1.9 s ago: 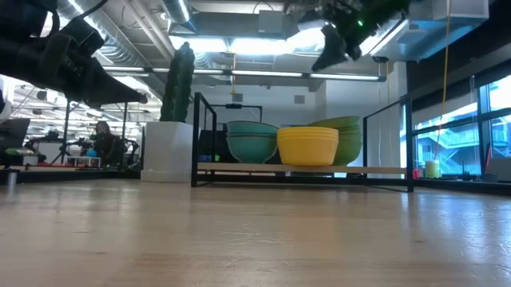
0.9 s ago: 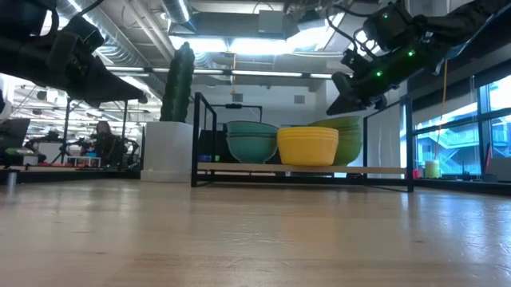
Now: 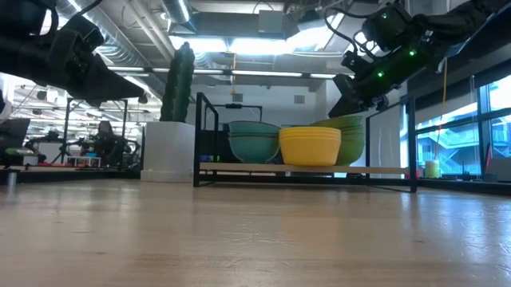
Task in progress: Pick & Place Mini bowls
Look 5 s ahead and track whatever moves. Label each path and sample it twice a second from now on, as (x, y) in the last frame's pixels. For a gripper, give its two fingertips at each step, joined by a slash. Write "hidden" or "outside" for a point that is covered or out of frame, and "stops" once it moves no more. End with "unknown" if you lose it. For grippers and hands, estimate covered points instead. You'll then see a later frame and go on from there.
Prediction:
left gripper: (145, 93)/(141, 92) (145, 93)/(141, 92) (145, 93)/(141, 92) (145, 93)/(141, 92) (145, 93)/(141, 92) (145, 93)/(141, 92) (145, 89)/(142, 87) (146, 67)/(142, 66) (143, 57)/(140, 55) (139, 59)/(135, 58) (134, 62)/(131, 60)
right gripper: (329, 116)/(332, 117) (338, 106)/(340, 108) (339, 113)/(342, 115) (342, 117)/(345, 119) (350, 111)/(354, 112) (348, 104)/(352, 105) (369, 49)/(373, 50) (420, 20)/(424, 22) (437, 30)/(440, 32) (426, 38)/(429, 40) (415, 47)/(418, 49)

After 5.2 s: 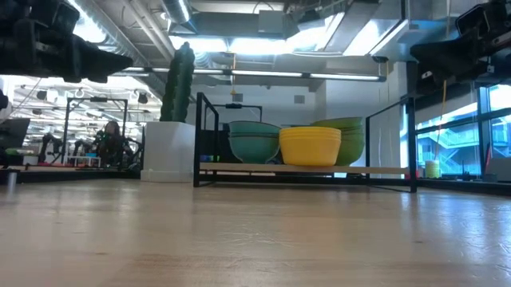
right gripper: (410, 50)/(414, 53) (410, 50)/(414, 53) (402, 60)/(405, 62) (397, 67)/(400, 69) stops

